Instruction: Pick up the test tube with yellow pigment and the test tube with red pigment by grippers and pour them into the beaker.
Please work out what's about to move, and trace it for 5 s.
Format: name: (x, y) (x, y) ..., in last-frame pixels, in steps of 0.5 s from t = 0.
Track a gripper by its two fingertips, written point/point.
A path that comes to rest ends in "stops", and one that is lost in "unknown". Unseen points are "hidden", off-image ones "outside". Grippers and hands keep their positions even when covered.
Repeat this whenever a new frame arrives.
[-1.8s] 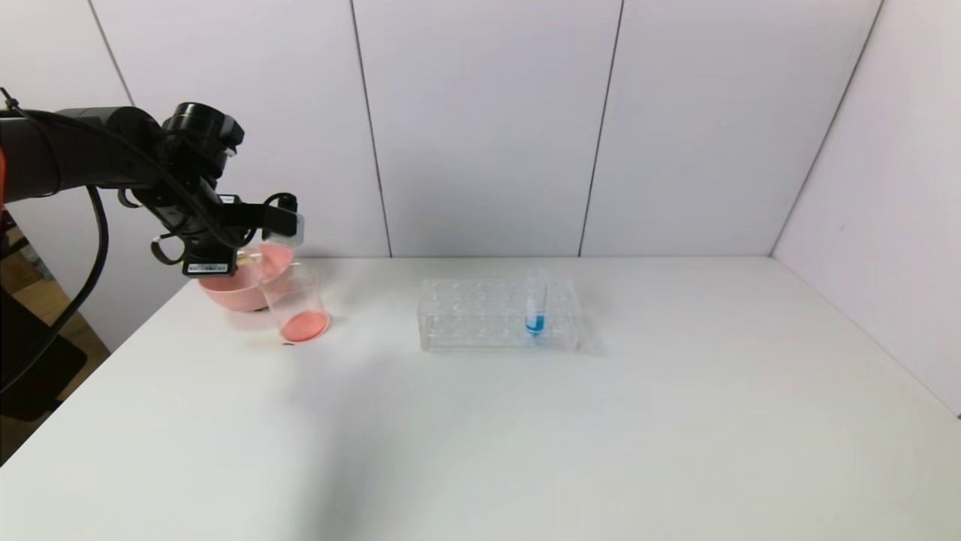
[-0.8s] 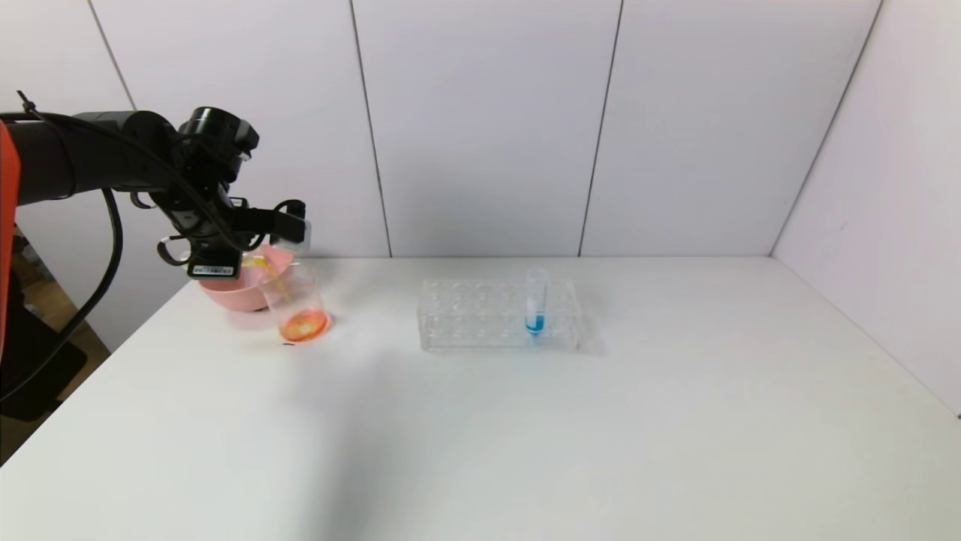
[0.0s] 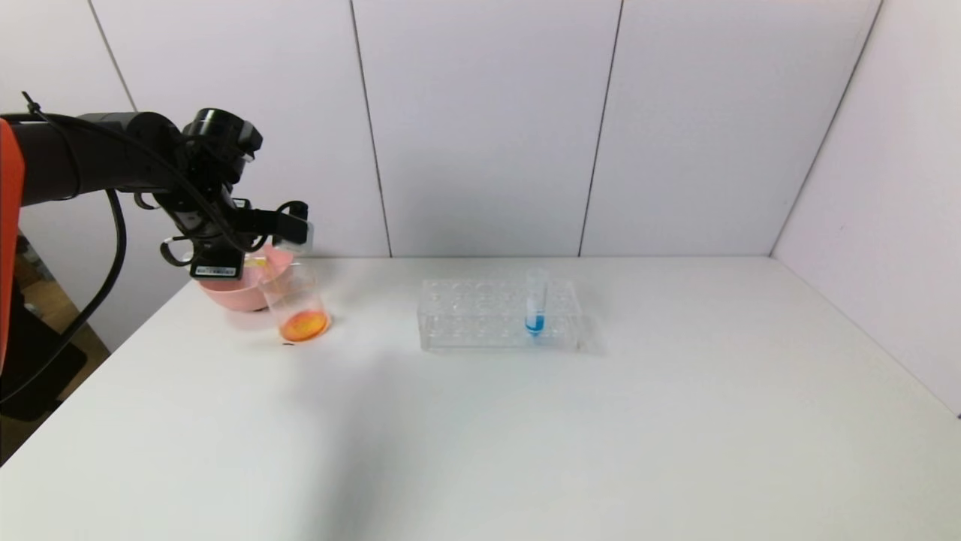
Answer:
clear test tube with yellow pigment: (237, 261) (239, 261) (240, 260) (242, 260) (244, 261) (245, 262) (246, 263) (245, 264) (242, 264) (247, 253) (248, 240)
robot's left gripper: (238, 252)/(236, 265) (241, 250)/(240, 264) (243, 250)/(241, 263) (240, 250)/(239, 263) (242, 250)/(240, 263) (241, 250)/(238, 264) (241, 251)/(238, 264) (240, 253)/(238, 266) (236, 254)/(233, 267) (239, 248)/(237, 262) (250, 222)/(255, 236)

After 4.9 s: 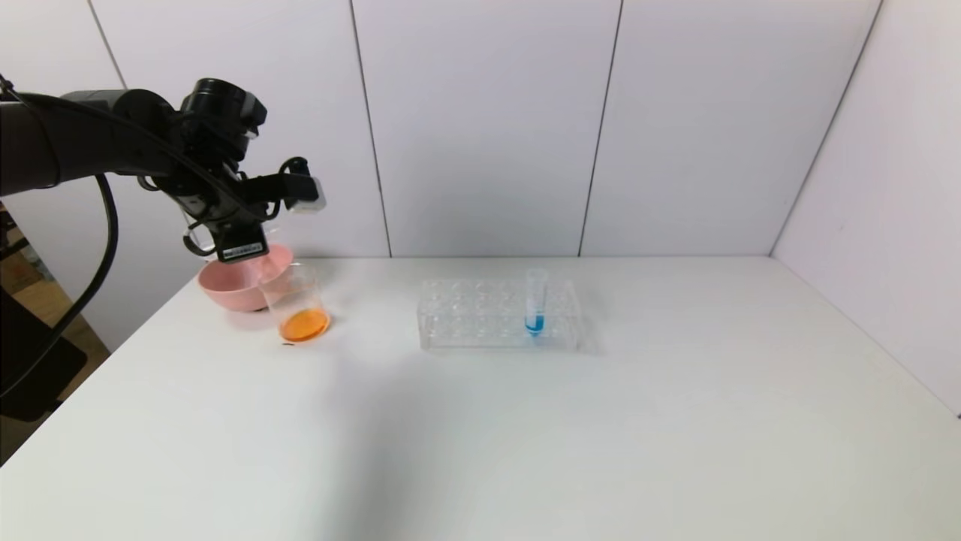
clear test tube with yellow pigment: (251, 243) (235, 217) (230, 189) (237, 199) (245, 208) (255, 234) (262, 254) (258, 254) (261, 263) stops
robot's left gripper: (250, 227)/(255, 240) (235, 194)/(245, 206) (218, 167)/(234, 173) (212, 173)/(229, 174) (230, 194)/(245, 193) (248, 222)/(261, 222) (257, 240)/(269, 239) (252, 239)/(265, 238) (245, 238)/(268, 236) (226, 236)/(283, 233) (202, 204)/(267, 203)

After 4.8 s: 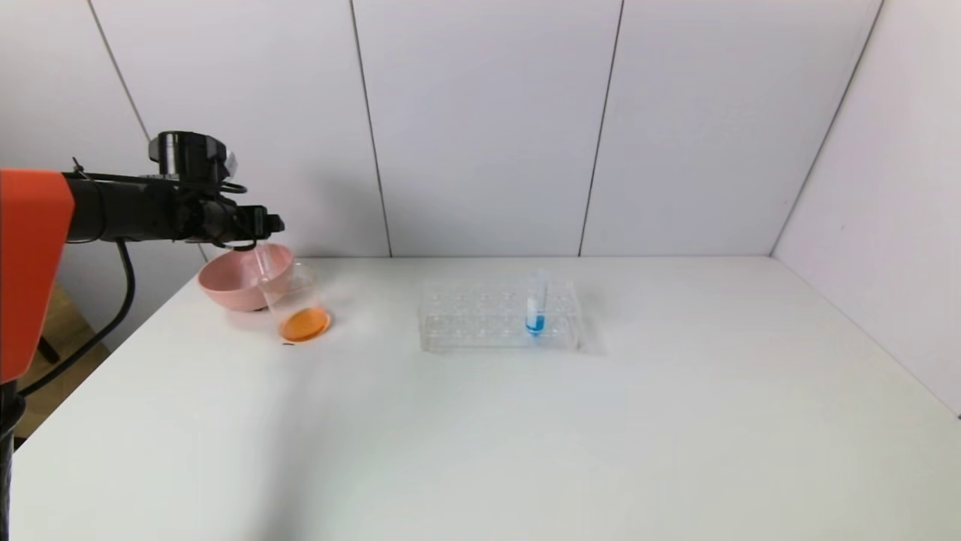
robot's left gripper: (216, 227)/(277, 224) (164, 162)/(242, 162) (4, 112)/(124, 119) outside outside outside outside/(3, 539) outside outside outside outside

